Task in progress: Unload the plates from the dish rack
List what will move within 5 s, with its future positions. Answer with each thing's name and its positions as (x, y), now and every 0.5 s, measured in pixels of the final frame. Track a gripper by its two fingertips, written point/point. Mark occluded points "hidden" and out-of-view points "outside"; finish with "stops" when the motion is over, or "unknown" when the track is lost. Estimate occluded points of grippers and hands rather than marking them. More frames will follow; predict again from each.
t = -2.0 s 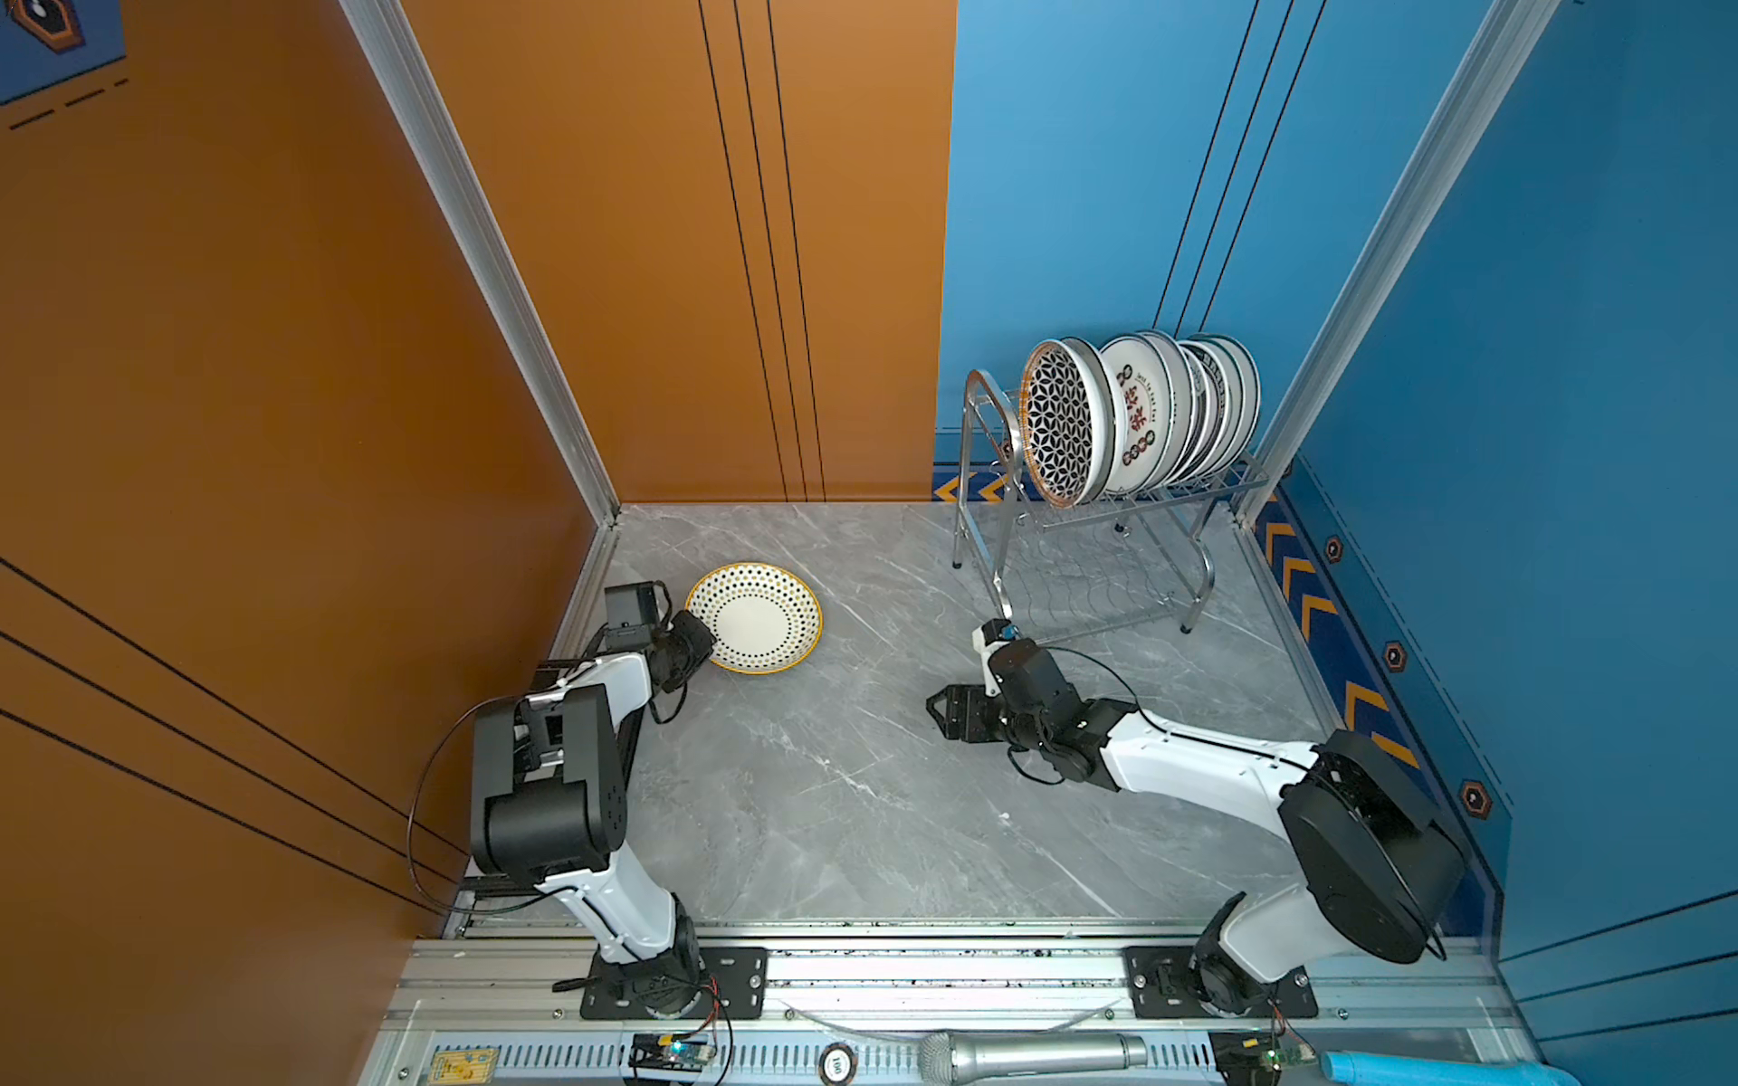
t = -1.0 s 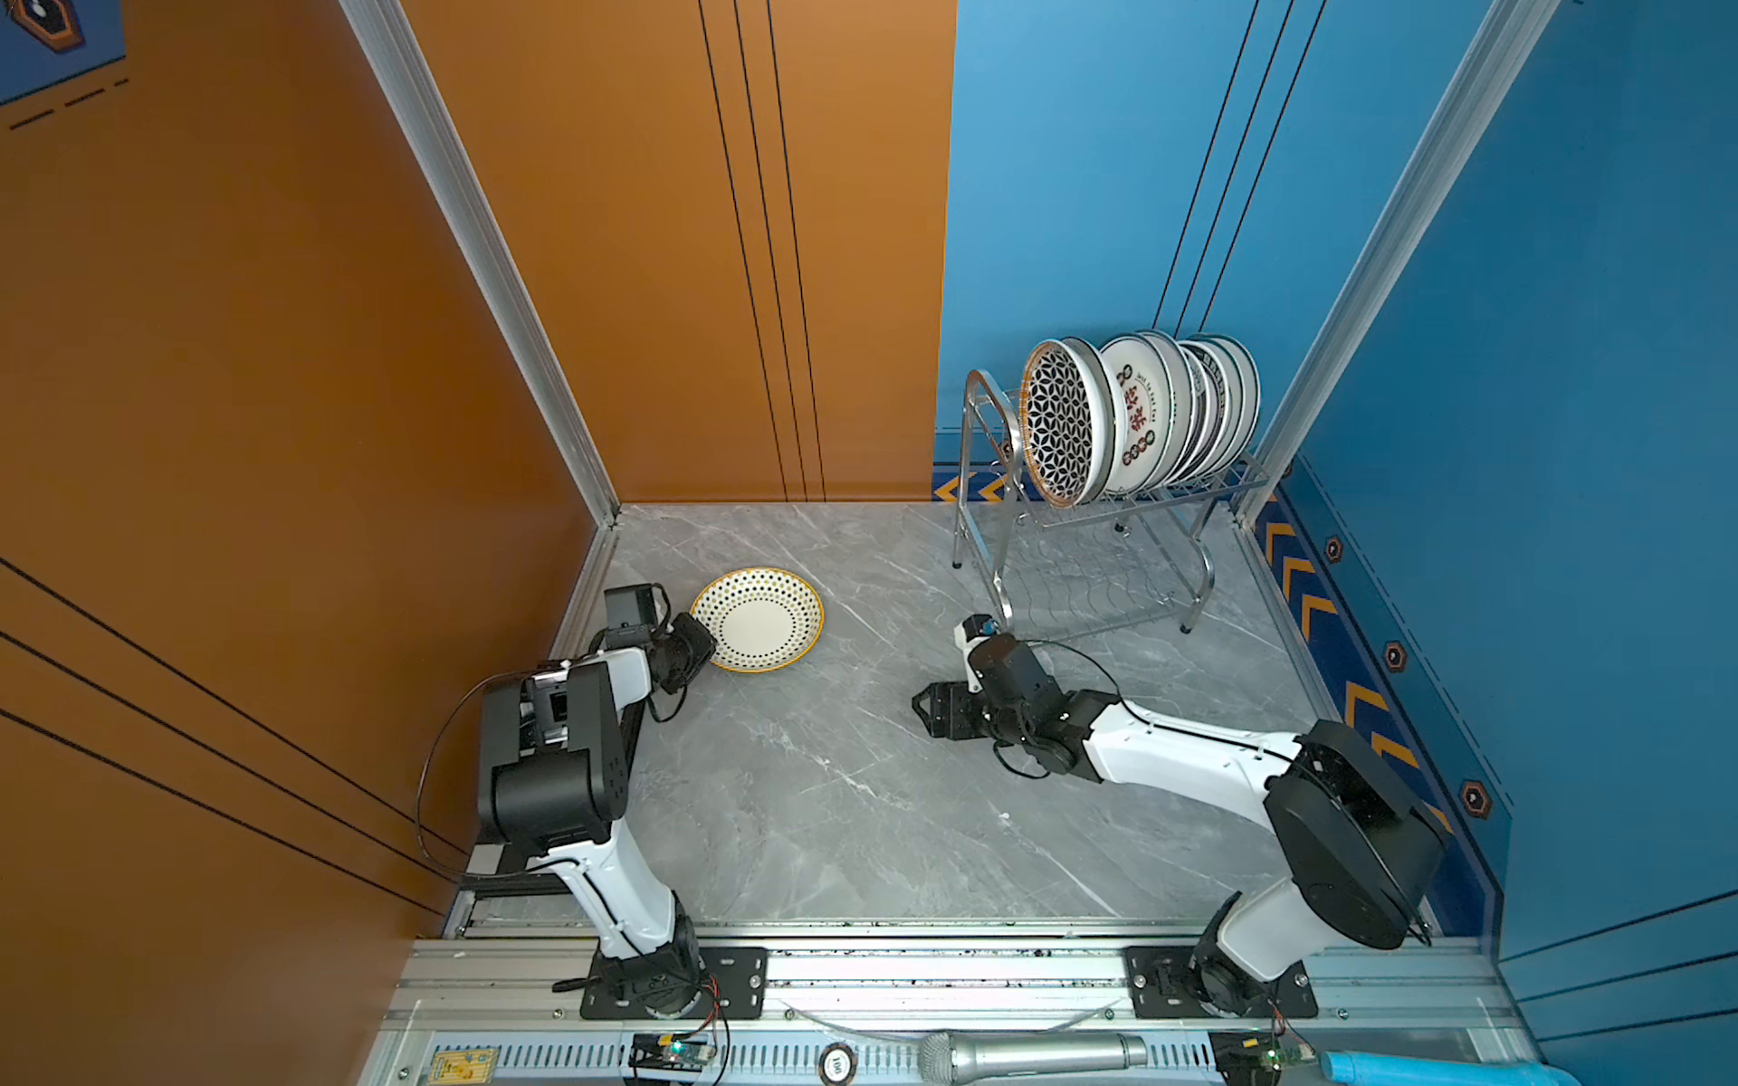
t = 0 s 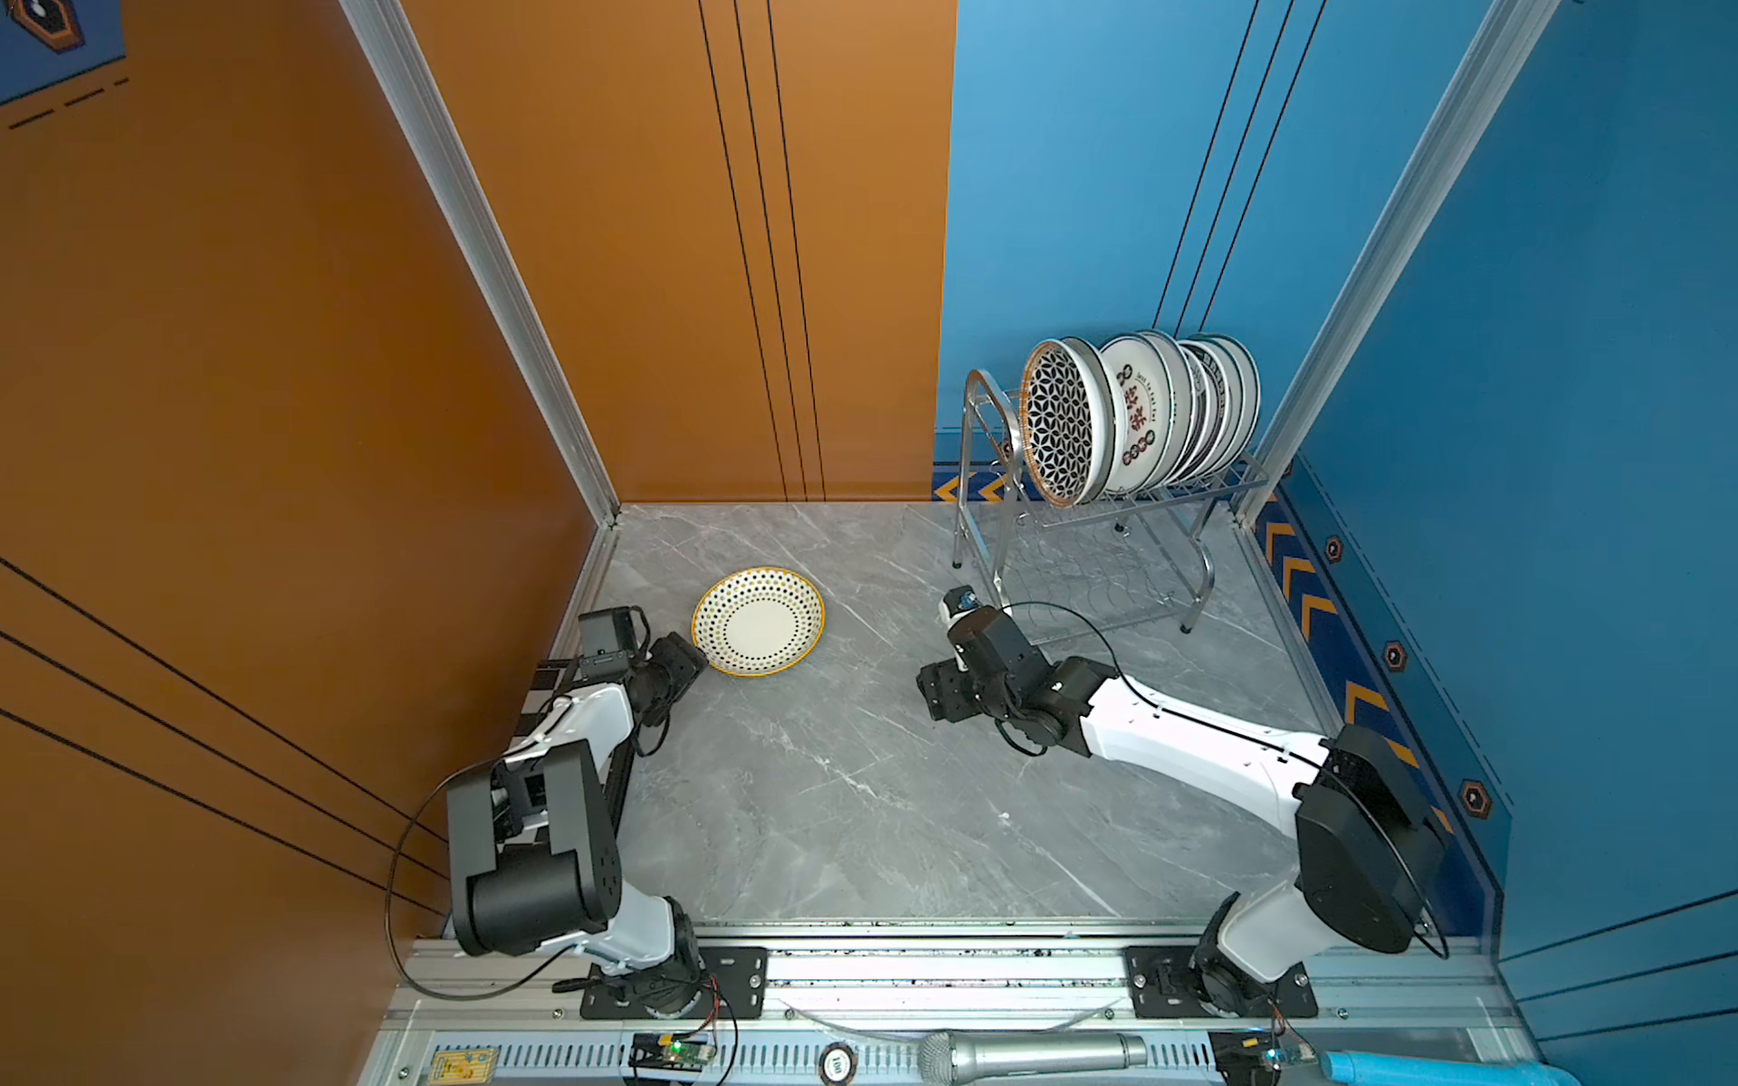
robot's left gripper: (676, 689)/(704, 653) (659, 697)/(702, 648) (706, 705)/(759, 667) (723, 709)/(780, 676) stops
robot's right gripper: (923, 681)/(973, 665) (962, 581)/(1024, 561) (1044, 464)/(1113, 456) (1035, 429)/(1101, 420) (1041, 424)/(1104, 417) (1049, 421)/(1107, 419) (1066, 421)/(1110, 421) (1081, 420)/(1109, 420) (1091, 419)/(1105, 418) (1088, 417)/(1098, 416) (1078, 412)/(1088, 410)

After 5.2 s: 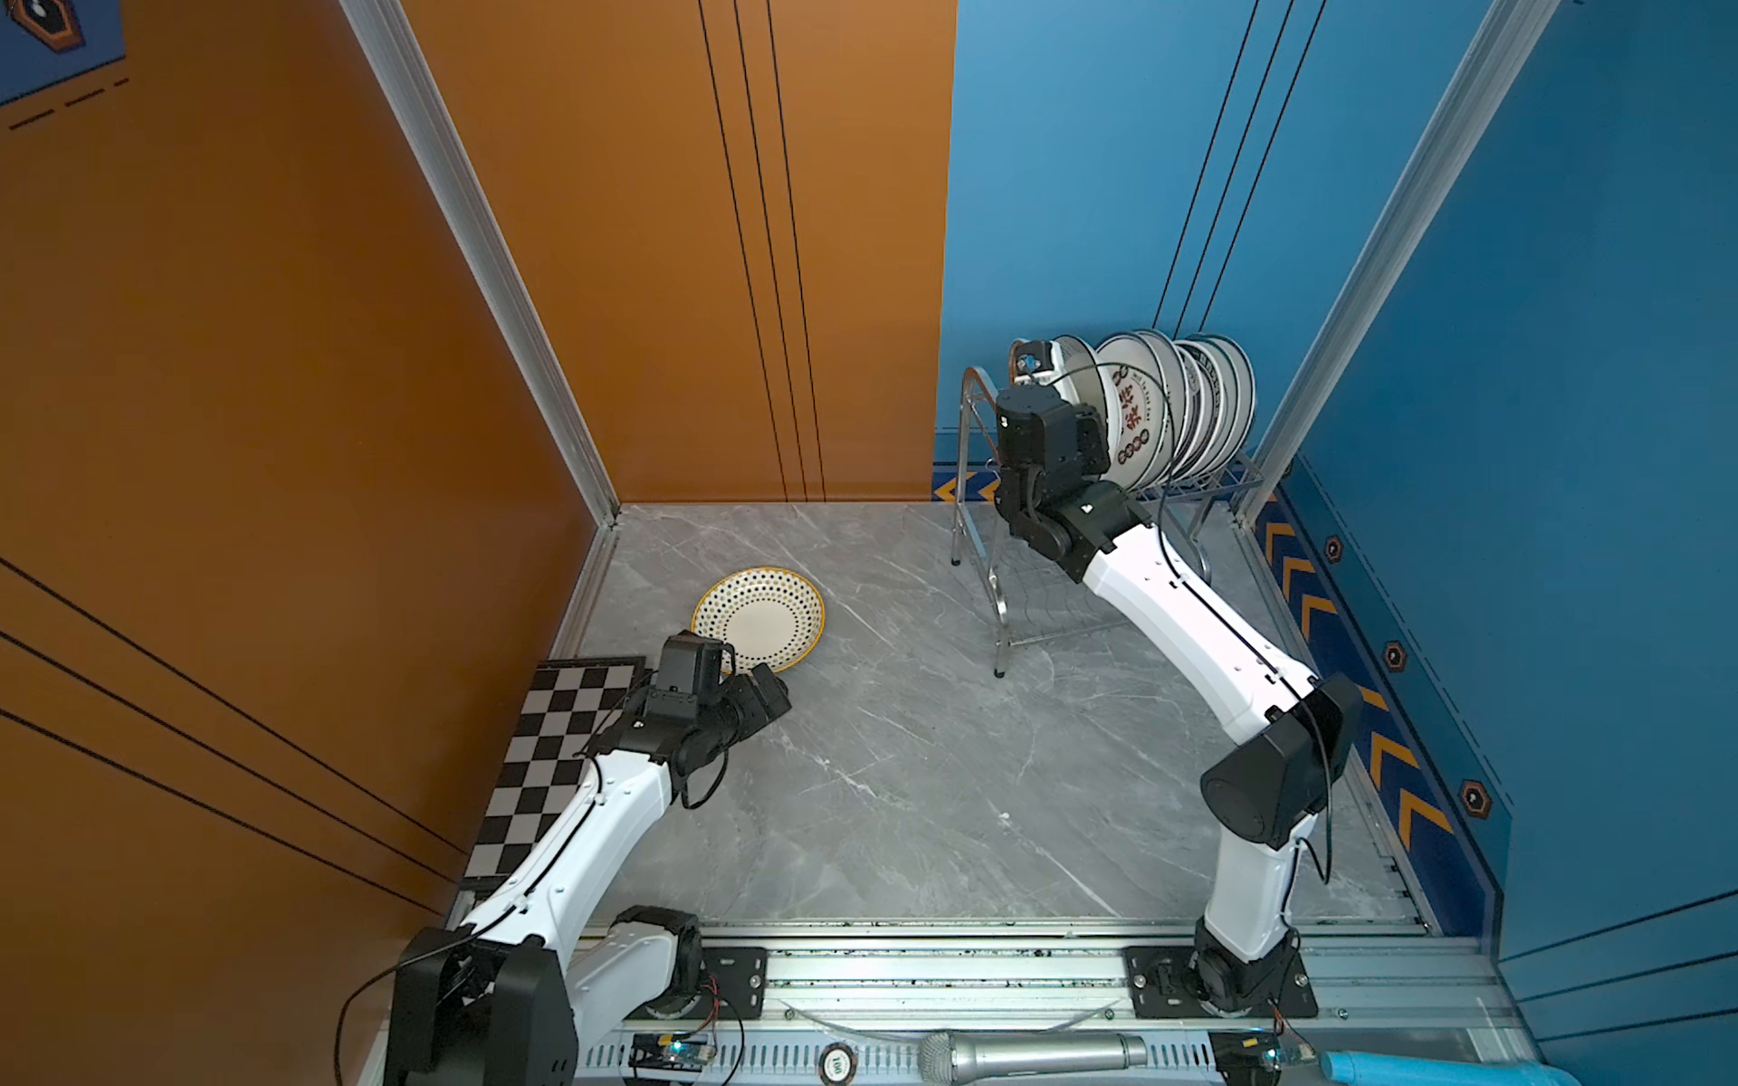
black-and-white geometric plate with orange rim: (1035, 418) (1031, 416) (1045, 401) (1063, 386) (1071, 380) (1078, 375) (1100, 403) (1118, 446) (1132, 502) (1111, 585) (1081, 654)
robot's left gripper: (730, 724)/(784, 688) (731, 725)/(785, 688) (729, 723)/(781, 684) (725, 728)/(776, 686) (728, 722)/(778, 680) (728, 714)/(780, 676) (737, 709)/(789, 674) (752, 701)/(804, 671) (767, 697)/(819, 673) (780, 708)/(832, 687) (791, 717)/(844, 700)
robot's right gripper: (1075, 410)/(1084, 408) (1073, 408)/(1082, 407) (1092, 392)/(1102, 392) (1114, 377)/(1124, 377) (1114, 373)/(1123, 374) (1134, 362)/(1144, 363) (1164, 369)/(1175, 371) (1205, 419)/(1215, 422) (1203, 503)/(1211, 506) (1181, 600)/(1188, 603) (1137, 663)/(1143, 666)

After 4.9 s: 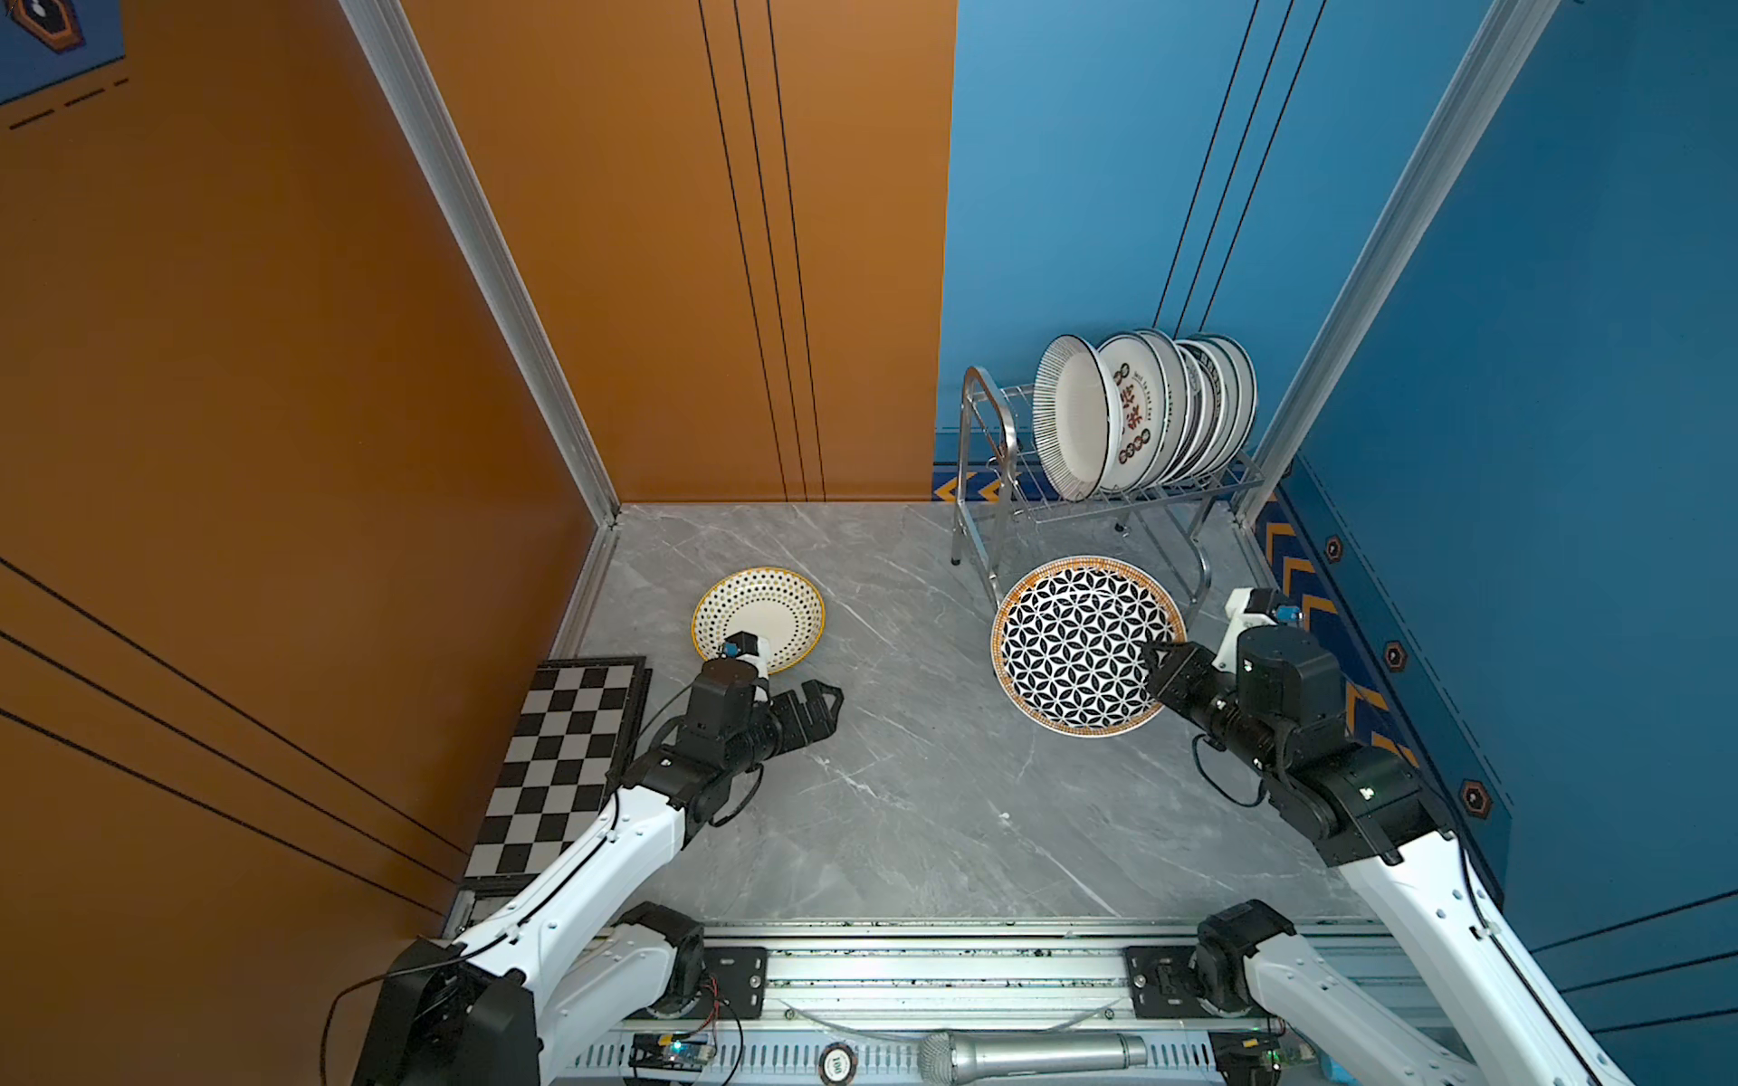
black-and-white geometric plate with orange rim: (1089, 646) (1051, 687) (983, 711) (947, 710) (916, 708) (907, 705) (882, 696) (826, 667) (770, 634) (744, 618) (746, 612)
robot's left gripper: (788, 714)/(842, 696) (806, 724)/(859, 709) (839, 736)/(886, 722) (851, 742)/(887, 729) (860, 736)/(874, 730) (853, 733)/(859, 730) (840, 719)/(843, 717) (769, 705)/(772, 702) (720, 661)/(723, 658) (709, 661)/(711, 657) (710, 648)/(712, 645)
robot's right gripper: (1148, 648)/(1154, 652) (1106, 693)/(1110, 697) (1035, 711)/(1039, 715) (988, 717)/(993, 721) (962, 708)/(967, 711) (949, 704)/(954, 706) (929, 693)/(949, 705) (942, 653)/(970, 669) (945, 668)/(978, 683) (951, 666)/(985, 682) (956, 668)/(992, 685)

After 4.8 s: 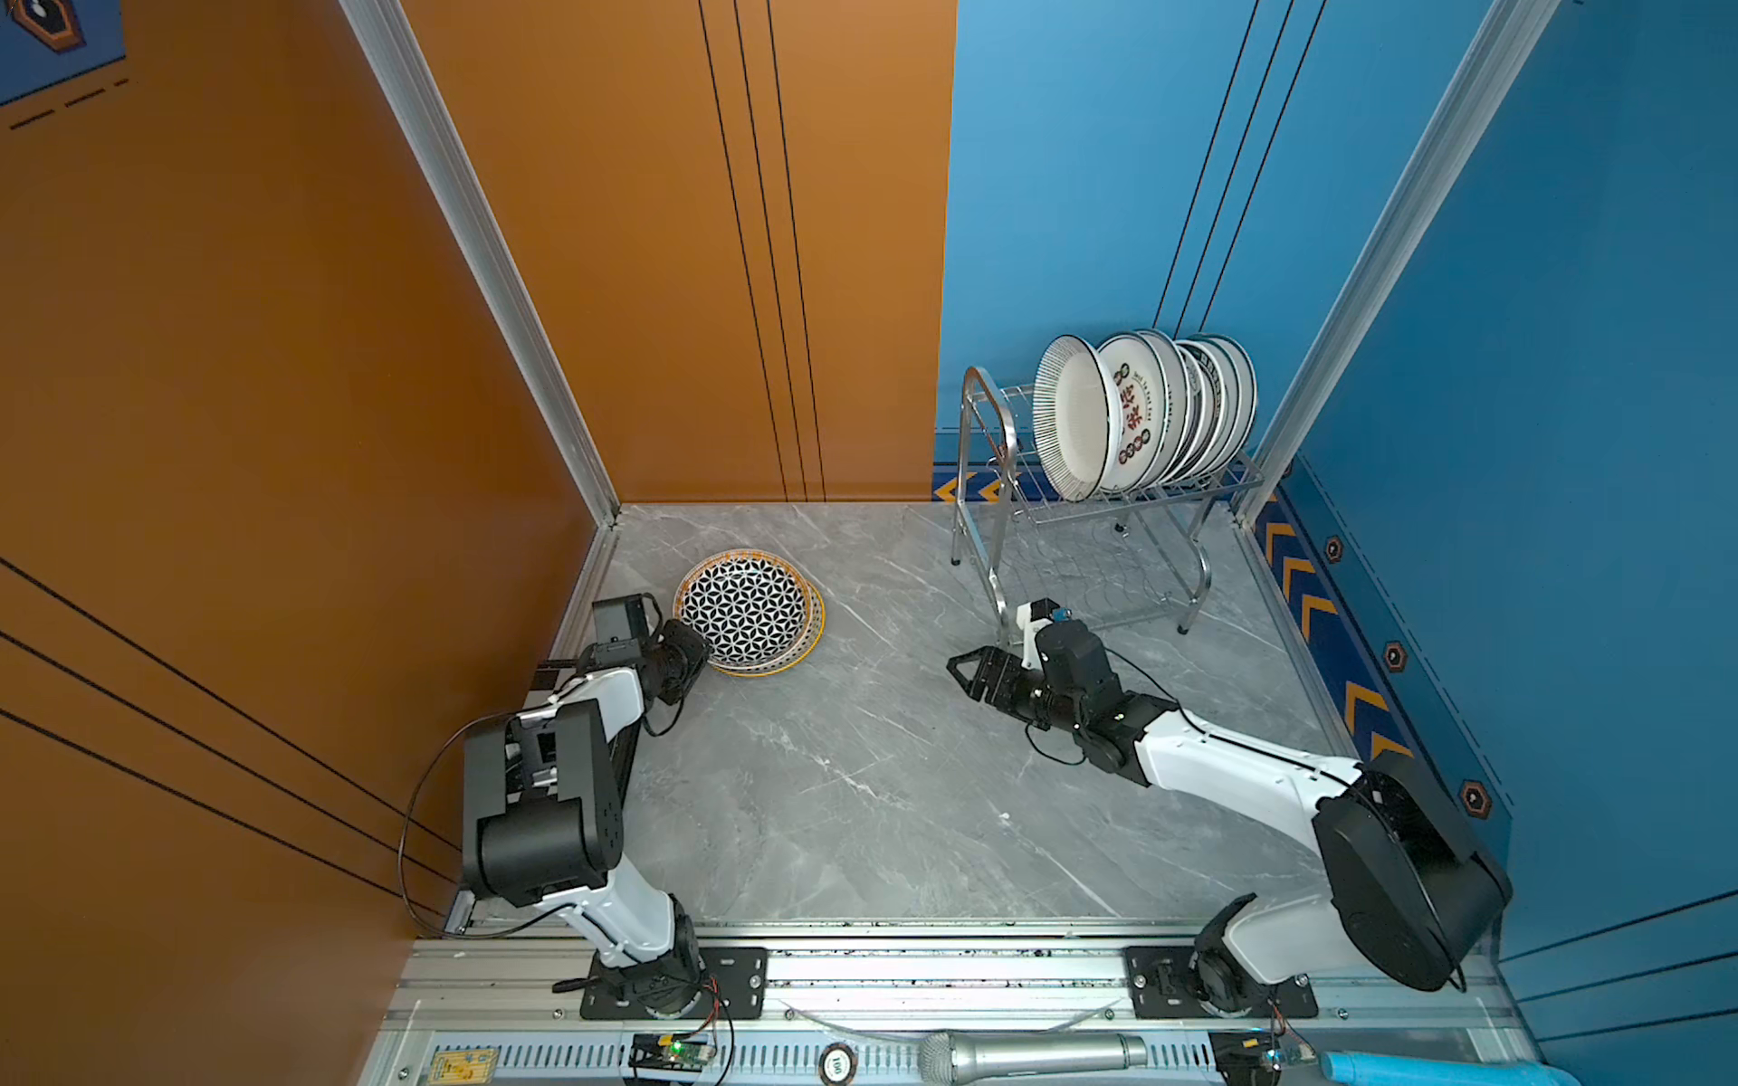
robot's left gripper: (708, 649)/(710, 645) (712, 652)/(714, 648) (718, 651)/(720, 648) (715, 655)/(723, 644) (708, 655)/(725, 633) (677, 674)/(705, 636) (690, 681)/(731, 634) (753, 662)/(806, 630) (759, 657)/(821, 642) stops
robot's right gripper: (953, 666)/(988, 682) (960, 664)/(996, 681) (964, 671)/(1001, 689) (963, 669)/(1011, 690) (965, 673)/(1014, 693) (987, 662)/(1042, 679) (1072, 573)/(1147, 585) (1068, 441)/(1165, 438) (1061, 433)/(1153, 427) (1077, 440)/(1155, 436) (1082, 455)/(1128, 453)

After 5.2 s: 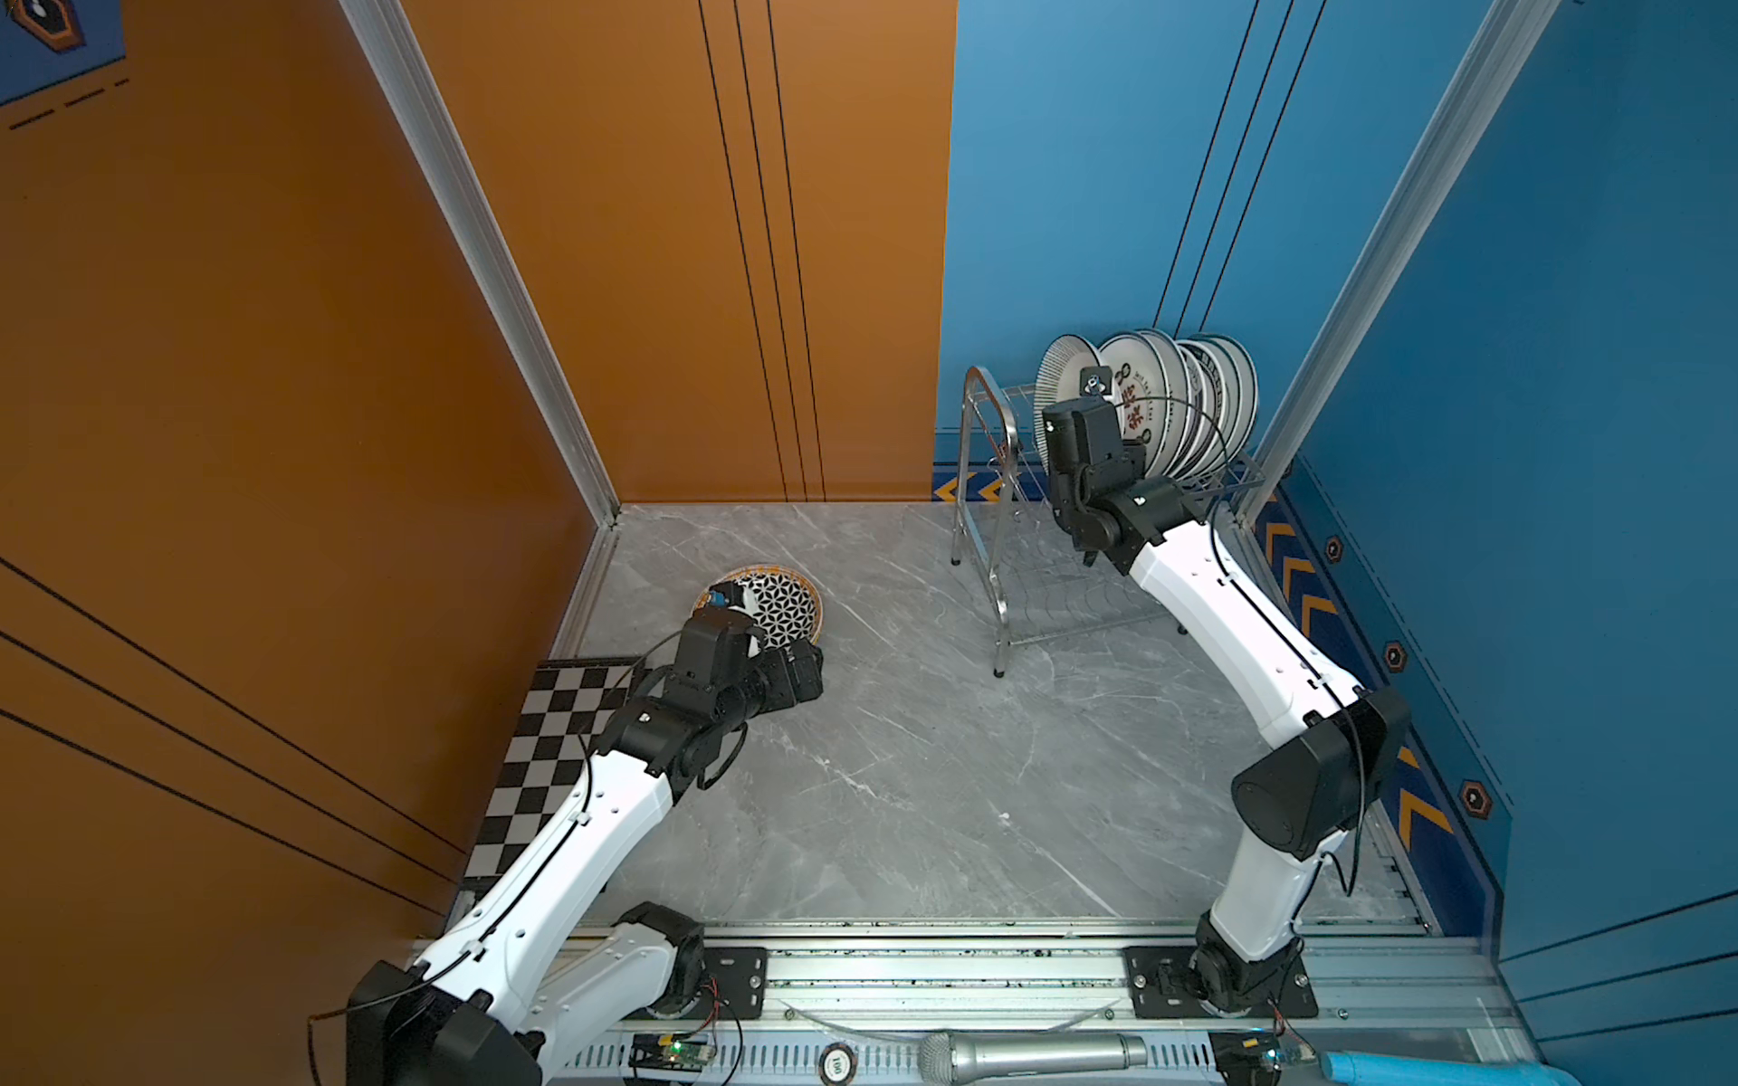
white plate with black striped rim: (1075, 415) (1073, 413) (1070, 410) (1068, 410) (1067, 408) (1078, 399) (1093, 391) (1101, 407) (1095, 531) (1073, 643) (1030, 688)
robot's left gripper: (757, 671)/(821, 656) (750, 674)/(815, 658) (746, 677)/(812, 660) (746, 680)/(811, 663) (746, 680)/(811, 663) (745, 677)/(811, 660) (744, 677)/(810, 660) (746, 681)/(812, 664) (747, 682)/(813, 665) (758, 692)/(824, 678) (797, 716)/(856, 705)
robot's right gripper: (1087, 452)/(1126, 451) (1107, 447)/(1123, 447) (1112, 435)/(1122, 435) (1112, 431)/(1122, 431) (1118, 428)/(1128, 428) (1132, 421)/(1142, 421) (1137, 404)/(1148, 405) (1147, 425)/(1159, 426) (1135, 576)/(1144, 576) (1114, 676)/(1122, 679) (1048, 722)/(1054, 724)

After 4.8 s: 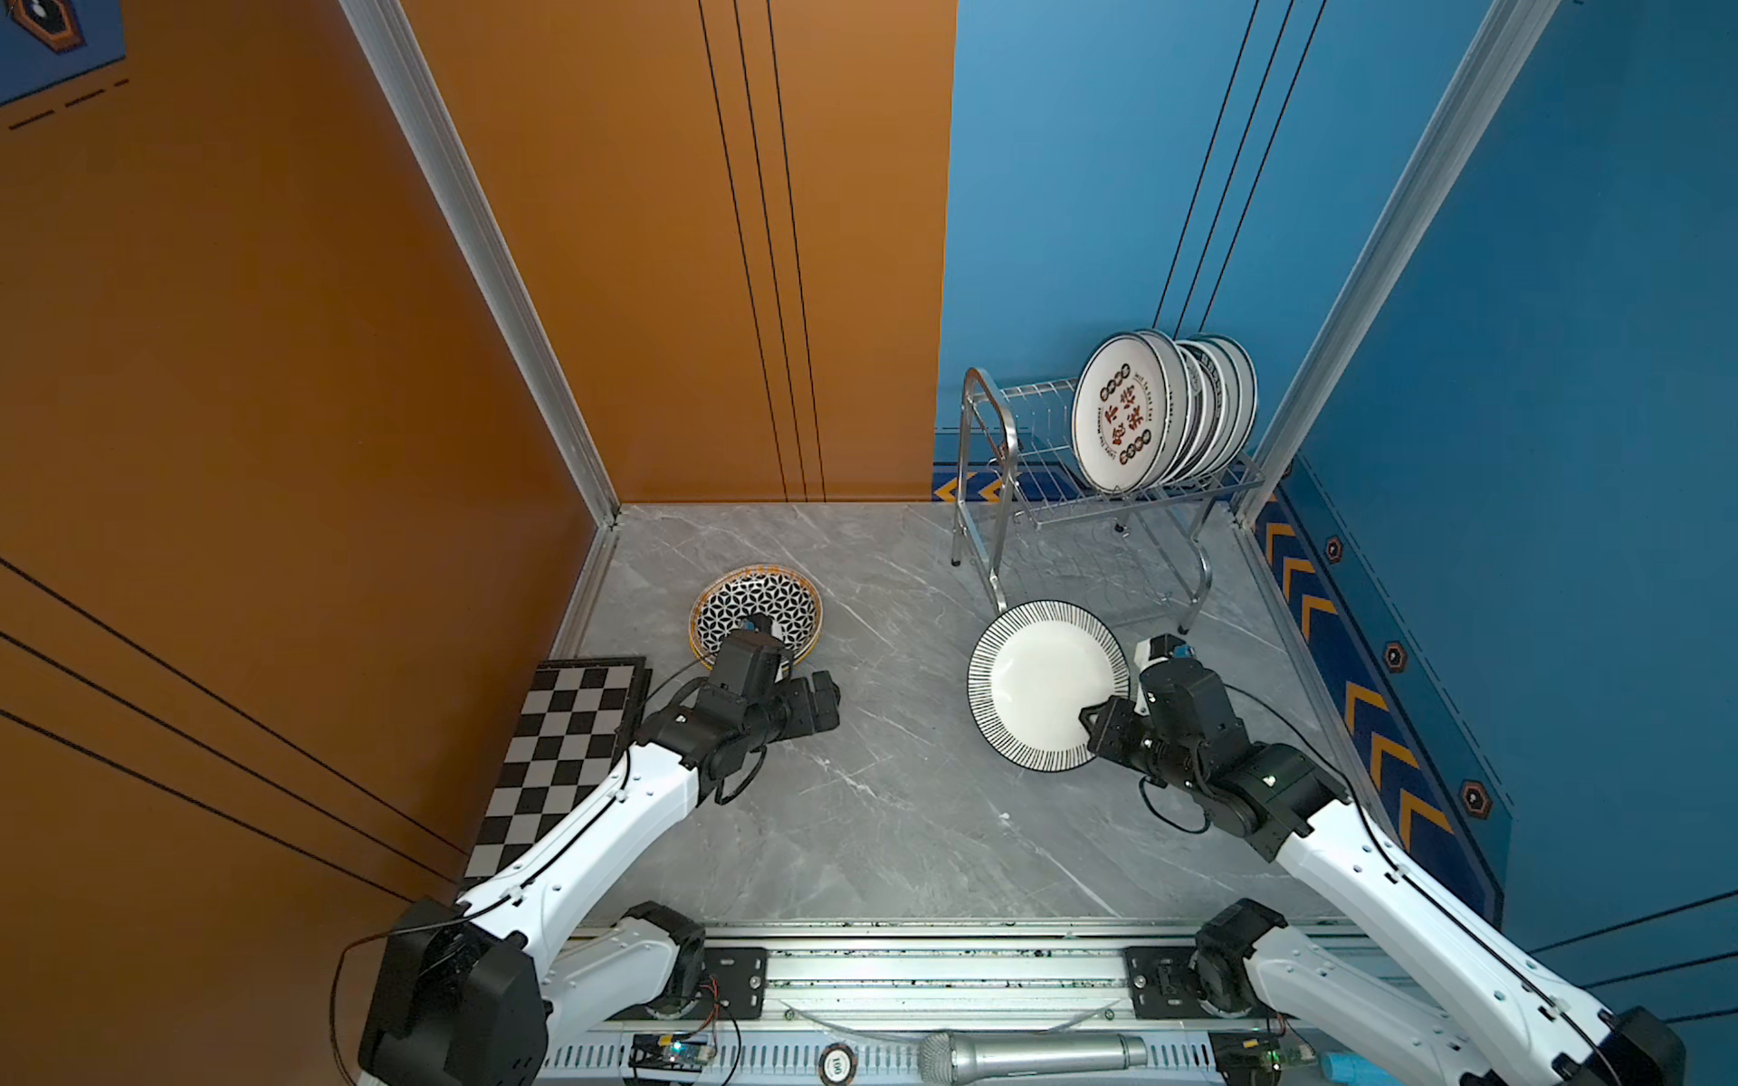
white plate with black striped rim: (1048, 687) (1003, 689) (958, 691) (912, 692) (915, 692) (909, 700) (885, 704) (835, 680) (783, 630) (743, 591) (750, 597)
robot's left gripper: (776, 706)/(839, 693) (823, 718)/(880, 705) (840, 719)/(887, 707) (856, 718)/(879, 712) (858, 715)/(866, 712) (861, 714)/(865, 712) (829, 720)/(832, 719) (765, 699)/(768, 697) (701, 642)/(704, 639) (698, 620)/(700, 617) (710, 627)/(713, 624)
robot's right gripper: (1085, 715)/(1091, 718) (996, 728)/(1002, 731) (959, 725)/(964, 728) (946, 720)/(952, 723) (944, 718)/(952, 723) (934, 716)/(959, 732) (924, 690)/(967, 716) (974, 673)/(1031, 703) (1048, 678)/(1110, 718) stops

